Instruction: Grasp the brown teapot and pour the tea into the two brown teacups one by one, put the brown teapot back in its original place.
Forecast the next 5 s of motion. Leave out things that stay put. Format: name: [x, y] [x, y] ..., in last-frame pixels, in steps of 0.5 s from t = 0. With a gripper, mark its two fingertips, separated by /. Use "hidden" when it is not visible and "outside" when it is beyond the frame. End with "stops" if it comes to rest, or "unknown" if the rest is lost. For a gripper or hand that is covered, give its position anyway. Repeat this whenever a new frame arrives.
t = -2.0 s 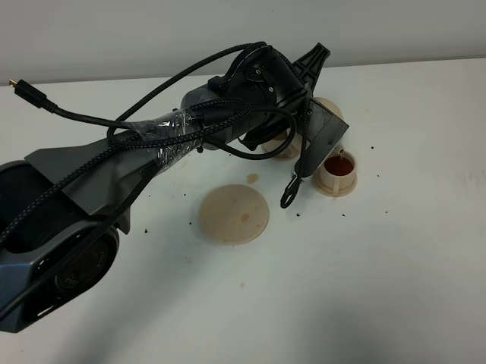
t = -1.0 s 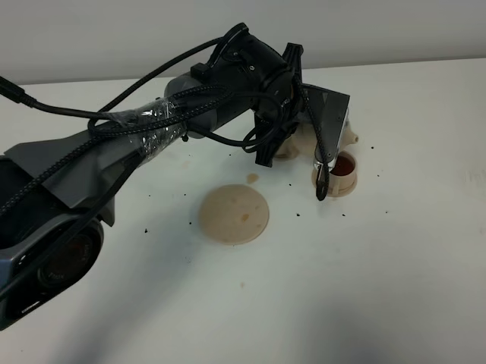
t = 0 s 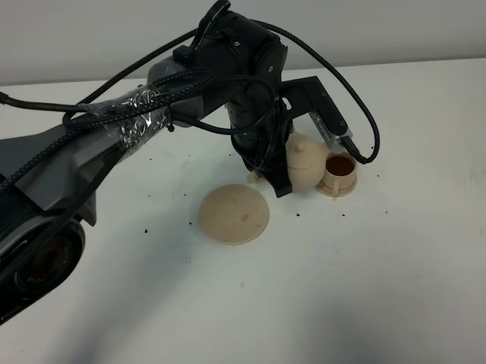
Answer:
brown teapot: [296, 162] [279, 154] [244, 121] [230, 109] [233, 112] [236, 107] [240, 100] [244, 98] stops
black robot gripper: [257, 171]/[265, 177] [239, 163]/[247, 169] [207, 131]/[215, 137] [195, 119]/[202, 125] [198, 120]/[205, 127] [203, 114]/[209, 121] [207, 106]/[213, 112] [212, 103]/[218, 110] [215, 102]/[220, 109] stops

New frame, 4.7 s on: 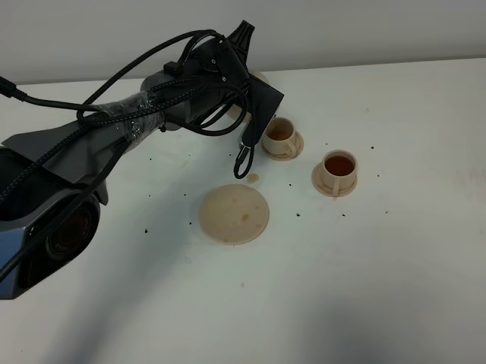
brown teapot: [247, 96] [248, 96] [250, 94] [253, 93] [255, 91] stops
black robot gripper: [216, 100]/[221, 107] [218, 99]/[222, 106] [220, 97]/[224, 104] [223, 95]/[227, 102] [226, 92]/[229, 100] stops

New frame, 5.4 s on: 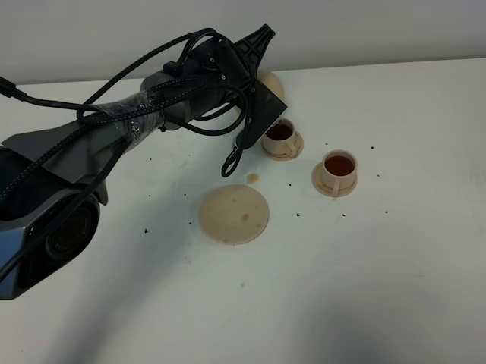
brown teapot: [255, 96] [253, 98] [247, 104] [239, 115] [231, 125] [248, 138] [253, 178] [246, 200] [240, 206] [236, 205] [228, 211]
black robot gripper: [226, 97]/[229, 105] [222, 101]/[226, 108] [215, 110]/[220, 117] [205, 124]/[212, 130] [196, 138]/[204, 143] [215, 153]/[223, 157] [222, 195]/[230, 199] [217, 219]/[225, 223] [211, 226]/[220, 230] [207, 225]/[215, 229] [200, 229]/[209, 233]

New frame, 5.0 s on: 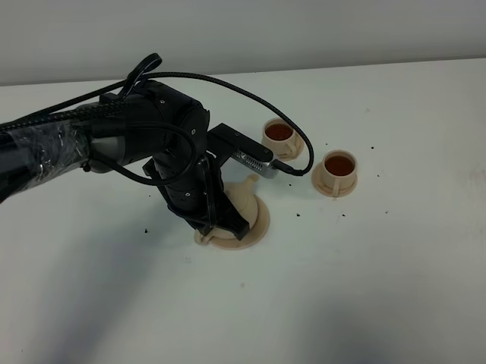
black robot gripper: [200, 230]/[208, 234] [195, 233]/[205, 238] [155, 234]/[174, 244] [116, 236]/[144, 249] outside outside outside outside outside outside outside

